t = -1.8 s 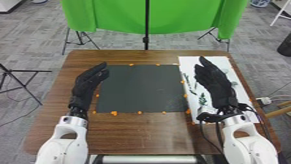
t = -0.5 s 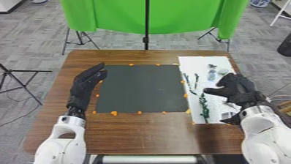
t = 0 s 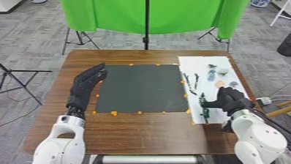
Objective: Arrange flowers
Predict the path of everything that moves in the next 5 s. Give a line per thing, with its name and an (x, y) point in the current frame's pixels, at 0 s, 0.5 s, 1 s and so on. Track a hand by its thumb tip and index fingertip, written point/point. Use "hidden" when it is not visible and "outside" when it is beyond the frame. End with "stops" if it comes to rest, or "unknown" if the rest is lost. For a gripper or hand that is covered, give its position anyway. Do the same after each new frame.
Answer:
leafy green sprig: (204, 108) (204, 108) (205, 108) (204, 103) (187, 94) (144, 88) (124, 99) (118, 101) (115, 103) stops
left hand: (107, 72)/(105, 64) (107, 72)/(105, 65) (107, 73)/(105, 65) (100, 72)/(98, 64) (84, 74)/(82, 67) (77, 75)/(74, 68) (83, 74)/(80, 67) (93, 77)/(90, 70) (97, 79)/(93, 72) (88, 78)/(85, 72) (82, 79)/(78, 72)
right hand: (201, 105)/(218, 96) (198, 109)/(211, 99) (202, 109)/(208, 100) (203, 103)/(206, 96) (185, 93)/(188, 87) (142, 87)/(145, 81) (121, 97)/(125, 90) (116, 97)/(120, 91) (113, 97)/(118, 91) (109, 93)/(117, 85) (166, 60)/(175, 54)

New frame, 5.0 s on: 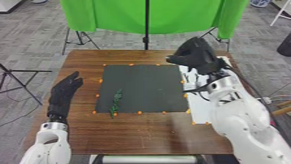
thin branching sprig with buds: hidden (237, 108) (237, 108) (237, 108) (238, 107) (227, 95) (169, 87) (156, 92) (144, 96) (134, 100) (134, 101)
left hand: (82, 79)/(78, 72) (79, 78)/(75, 72) (81, 78)/(77, 71) (83, 79)/(79, 72) (84, 79)/(80, 72) (84, 79)/(80, 72) (85, 79)/(81, 72) (86, 79)/(82, 72) stops
right hand: (166, 60)/(175, 54) (246, 89)/(258, 83) (248, 100)/(261, 93) (239, 104)/(252, 97) (236, 110)/(245, 103) (228, 96)/(236, 91) (173, 88)/(179, 82) (158, 91)/(166, 85) (143, 94)/(152, 88) (133, 95)/(142, 90) (139, 100)/(144, 96)

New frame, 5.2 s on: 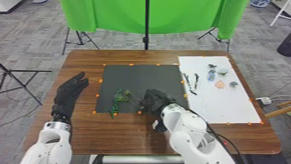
forked dark green stem: (191, 84) (191, 84) (191, 84) (191, 84) (191, 84) (191, 85) (190, 85) (187, 87) (177, 89) (172, 92) (170, 94)
right hand: (140, 104)/(145, 99) (137, 107)/(143, 101) (162, 83)/(173, 76) (181, 77)/(194, 70) (187, 80)/(197, 74) (187, 81)/(194, 75) (187, 81)/(191, 76) (187, 80)/(191, 75) (177, 84)/(183, 79) (173, 87)/(179, 82) (171, 89)/(178, 85)

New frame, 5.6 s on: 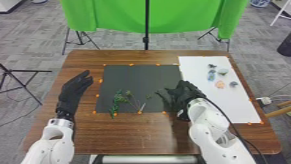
left hand: (92, 77)/(89, 70) (92, 78)/(89, 71) (92, 78)/(89, 71) (92, 78)/(89, 71) (92, 79)/(89, 72) (92, 79)/(89, 72) (93, 78)/(90, 71) (92, 79)/(89, 72) (93, 78)/(90, 71) (93, 78)/(90, 71) (86, 79)/(83, 72)
right hand: (168, 92)/(176, 88) (167, 97)/(176, 93) (165, 102)/(175, 97) (164, 100)/(175, 96) (189, 87)/(200, 83) (208, 72)/(221, 67) (205, 69)/(217, 64) (204, 76)/(212, 70) (203, 77)/(208, 72) (201, 75)/(205, 71) (189, 63)/(191, 58)

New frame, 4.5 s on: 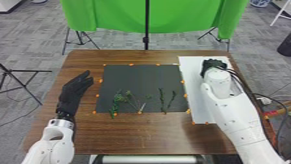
light blue flower: hidden hidden hidden (110, 90) (109, 91) (108, 93) (110, 96) stops
left hand: (93, 78)/(90, 71) (86, 79)/(83, 72) (80, 80)/(76, 73) (73, 81)/(68, 74) (73, 80)/(68, 74) (76, 79)/(71, 72) stops
right hand: (201, 75)/(205, 71) (189, 63)/(191, 58) (156, 74)/(156, 67) (124, 85)/(122, 76) (110, 90)/(108, 80) (111, 86)/(110, 74) (120, 56)/(124, 46) (144, 53)/(149, 43) (176, 67)/(183, 58) (208, 80)/(217, 73) (213, 84)/(220, 78)

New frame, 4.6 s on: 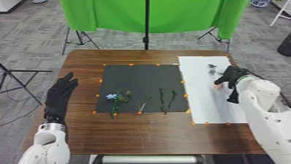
peach pink flower: (217, 85) (217, 85) (209, 85) (172, 85) (134, 84) (121, 82) (117, 81) (116, 83) (116, 85) stops
right hand: (215, 83)/(224, 76) (213, 84)/(219, 79) (204, 85)/(208, 81) (168, 85)/(170, 79) (132, 84)/(132, 78) (118, 81)/(117, 75) (114, 80)/(111, 74) (113, 82)/(110, 76) (115, 83)/(113, 75) (140, 77)/(141, 68) (200, 67)/(208, 59)

